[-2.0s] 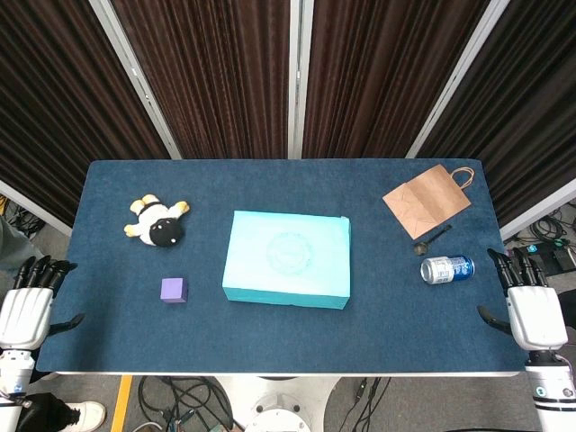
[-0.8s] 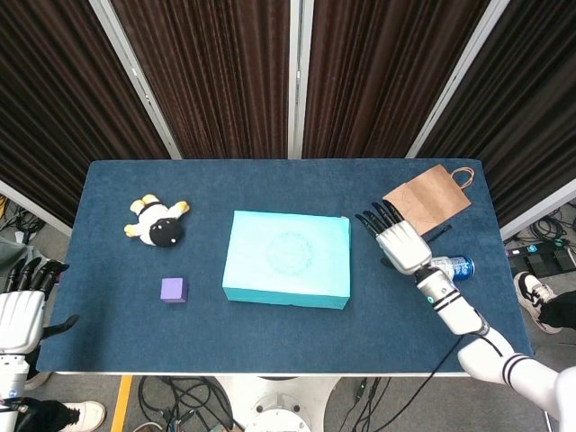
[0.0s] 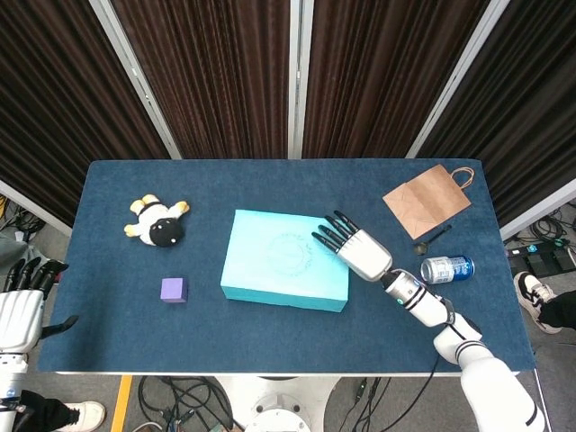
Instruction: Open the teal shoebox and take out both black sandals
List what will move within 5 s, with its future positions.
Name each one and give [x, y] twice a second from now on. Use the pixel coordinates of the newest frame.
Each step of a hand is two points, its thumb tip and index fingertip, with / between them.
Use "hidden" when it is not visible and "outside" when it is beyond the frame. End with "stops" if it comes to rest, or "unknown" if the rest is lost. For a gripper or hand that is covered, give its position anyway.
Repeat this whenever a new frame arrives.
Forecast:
teal shoebox: [286, 260] [282, 259] [285, 251] [303, 238] [299, 234] [293, 223] [288, 215] [285, 223] stops
right robot hand: [343, 264]/[312, 233] [343, 276]/[318, 253] [353, 256]/[340, 228] [371, 227]/[376, 200] [359, 207]/[363, 174] [325, 185]/[353, 171] [320, 181]/[343, 147] [340, 226]/[339, 180] [339, 264]/[321, 234] [333, 259]/[316, 232] [325, 259]/[312, 238]

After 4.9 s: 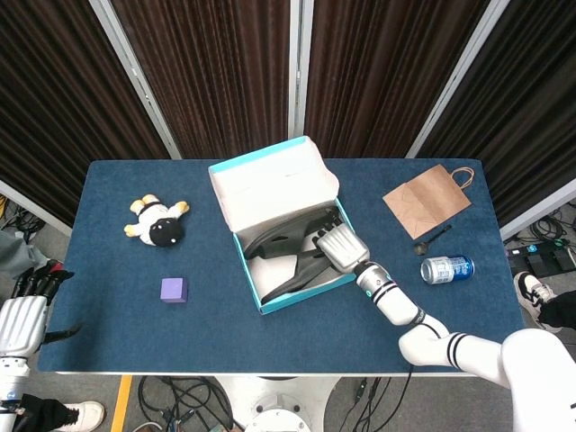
black sandal: [303, 271] [294, 264] [326, 234] [423, 195] [396, 220] [383, 208] [383, 211] stops
black sandal: [290, 234] [287, 235] [287, 235] [287, 235] [282, 236] [282, 236] [282, 236] [282, 236] [282, 237] [282, 243] [275, 244]
left robot hand: [81, 325]/[74, 273] [78, 325]/[70, 273] [80, 322]/[72, 271] [83, 322]/[75, 271] [83, 324]/[74, 272] [82, 324]/[73, 273] [76, 324]/[66, 273] stops
right robot hand: [325, 260]/[313, 239] [322, 254]/[306, 231] [365, 229]/[354, 200] [455, 214]/[462, 181] [420, 241]/[424, 188] [415, 243]/[418, 183] [320, 247]/[297, 202] [294, 248]/[275, 215] [295, 250]/[276, 219] [295, 254]/[276, 225] [288, 248]/[269, 224]

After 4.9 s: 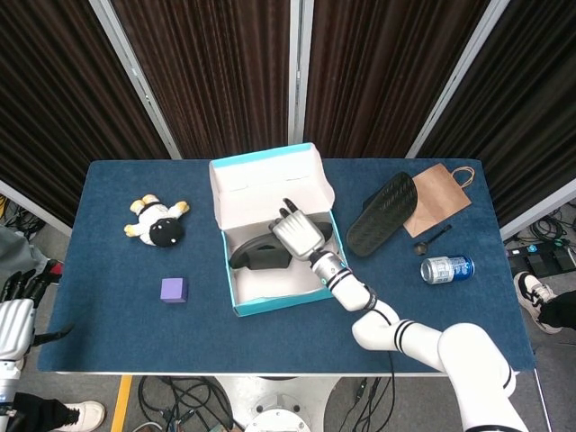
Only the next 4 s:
black sandal: [278, 247] [265, 234] [277, 250] [280, 262] [292, 251] [341, 253] [369, 262] [368, 259] [367, 256]
left robot hand: [73, 327]/[61, 274] [74, 325]/[63, 274] [76, 326]/[67, 274] [79, 325]/[70, 273] [79, 322]/[70, 270] [81, 320]/[73, 270] [79, 323]/[70, 272] stops
right robot hand: [289, 250]/[270, 227] [286, 239]/[266, 212] [284, 260]/[267, 239] [284, 273]/[267, 255] [310, 256]/[292, 233] [366, 257]/[347, 229] [396, 271]/[378, 231] [409, 258]/[403, 211] [458, 277]/[465, 227]

